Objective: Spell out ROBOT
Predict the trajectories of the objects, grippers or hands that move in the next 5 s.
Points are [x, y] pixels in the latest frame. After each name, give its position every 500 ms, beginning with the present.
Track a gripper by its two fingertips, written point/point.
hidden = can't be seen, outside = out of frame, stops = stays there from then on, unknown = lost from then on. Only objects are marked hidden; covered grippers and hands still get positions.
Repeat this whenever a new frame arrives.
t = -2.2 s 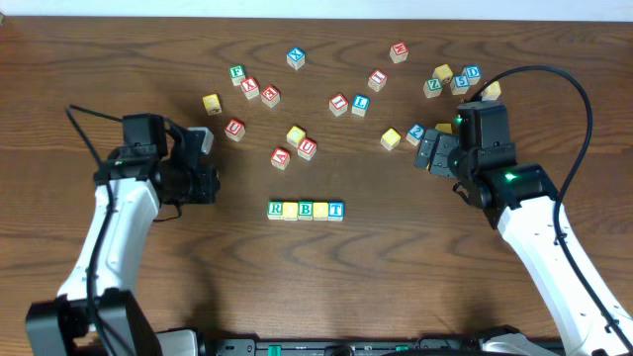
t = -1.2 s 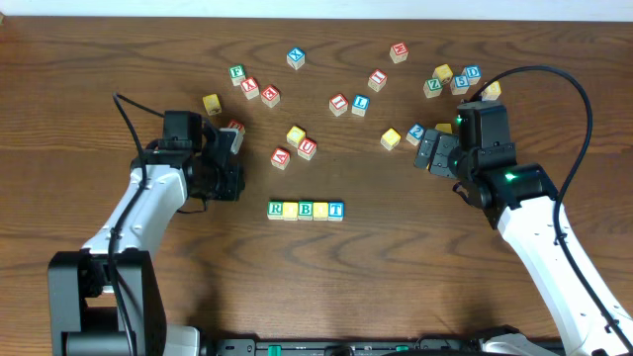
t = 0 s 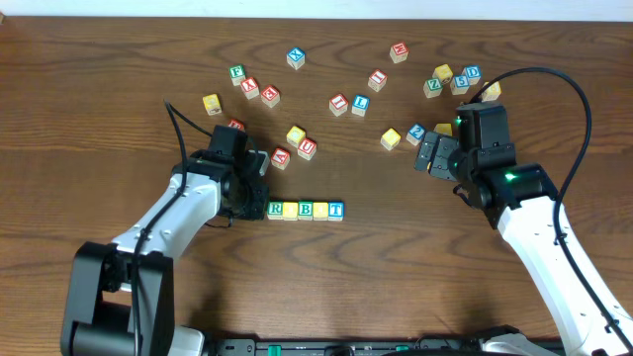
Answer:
green R block: [275, 210] [275, 210] [277, 211] [279, 211] [286, 211] stops
yellow O block: [290, 211] [290, 211] [292, 211] [293, 211] [301, 211] stops
yellow O block: [320, 211] [320, 211] [321, 211] [324, 211] [332, 211] stops
blue T block: [336, 211] [336, 211] [337, 211] [339, 211] [347, 211] stops
robot's left gripper: [258, 207]/[259, 207] [259, 210]/[261, 210] [265, 211]/[267, 211] [267, 211]/[268, 211] [247, 207]/[286, 215] [246, 207]/[286, 215] [241, 204]/[280, 212] [256, 206]/[258, 206] [258, 200]/[259, 200] [263, 200]/[264, 200] [271, 202]/[272, 203]
robot's right gripper: [425, 144]/[473, 156] [425, 145]/[473, 157] [425, 145]/[473, 157] [425, 146]/[473, 157] [425, 147]/[474, 158] [425, 148]/[474, 160] [433, 151]/[467, 159] stops

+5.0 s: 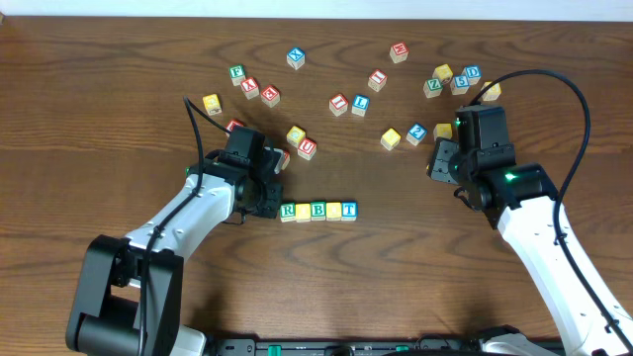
robot's left gripper: [271, 202]/[272, 203] [272, 210]/[274, 211] [274, 209]/[276, 210] [279, 208]/[280, 209] [279, 209]/[280, 209] [277, 202]/[279, 202] [280, 192]/[281, 193] [285, 188]/[287, 188] [289, 194]/[290, 195] stops

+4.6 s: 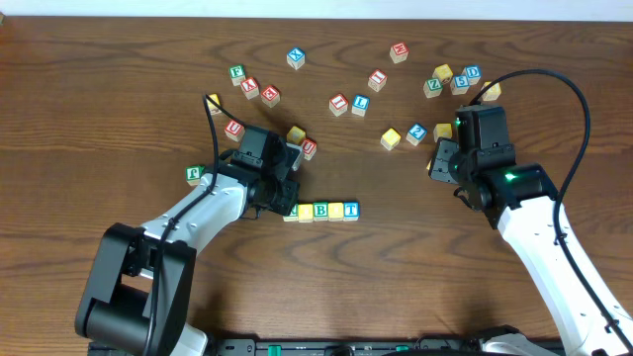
robot's left gripper: [291, 196]/[292, 197] [291, 197]/[292, 198] [287, 196]/[296, 199] [261, 157]/[299, 169] [271, 189]/[273, 189] [267, 204]/[268, 204] [282, 233]/[284, 233] [301, 230]/[302, 231] [300, 235]/[301, 236] [301, 235]/[303, 235] [304, 230]/[305, 230]

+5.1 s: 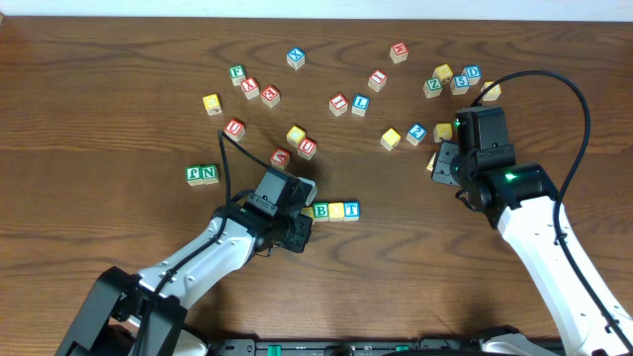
robot's left gripper: [304, 229]/[305, 230] [304, 227]/[306, 228] [305, 226]/[307, 226] [305, 228]/[307, 228] [315, 230]/[316, 231] [295, 203]/[297, 203] [251, 196]/[253, 196] [255, 205]/[257, 205] [257, 204]/[258, 204] [269, 211]/[271, 212] [273, 211]/[274, 211]

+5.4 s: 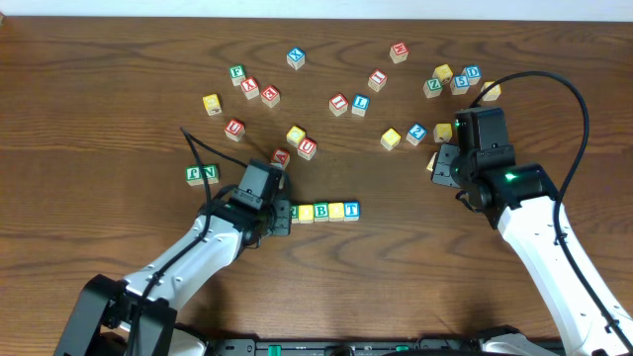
robot's left gripper: [278, 213]/[279, 213] [282, 215]/[283, 215] [281, 214]/[283, 214] [270, 213]/[272, 213] [254, 185]/[258, 185] [219, 167]/[271, 170] [219, 168]/[271, 170] [218, 179]/[269, 180] [210, 181]/[263, 184] [179, 212]/[234, 222] [205, 191]/[252, 202]
robot's right gripper: [443, 157]/[463, 161] [443, 157]/[463, 161] [443, 157]/[462, 161] [443, 157]/[462, 161] [443, 157]/[466, 162] [431, 154]/[480, 164] stops

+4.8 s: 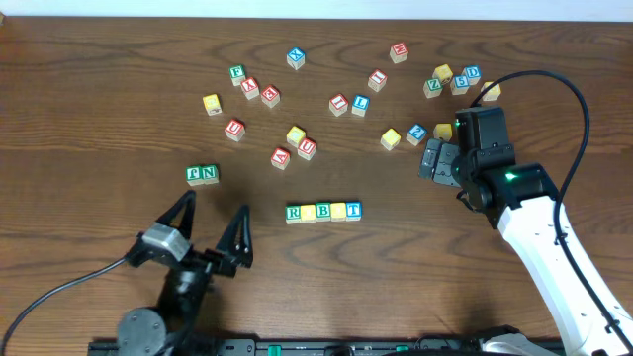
robot's left gripper: [194, 190]/[244, 203] [212, 201]/[258, 209] stops
robot's right gripper: [430, 153]/[480, 164] [430, 153]/[480, 164] [430, 153]/[480, 164] [430, 153]/[480, 164] [429, 148]/[479, 159] [431, 135]/[484, 133] [447, 181]/[504, 176] [439, 206]/[491, 201] [456, 204]/[509, 205] [461, 201]/[516, 201] [461, 201]/[516, 201]

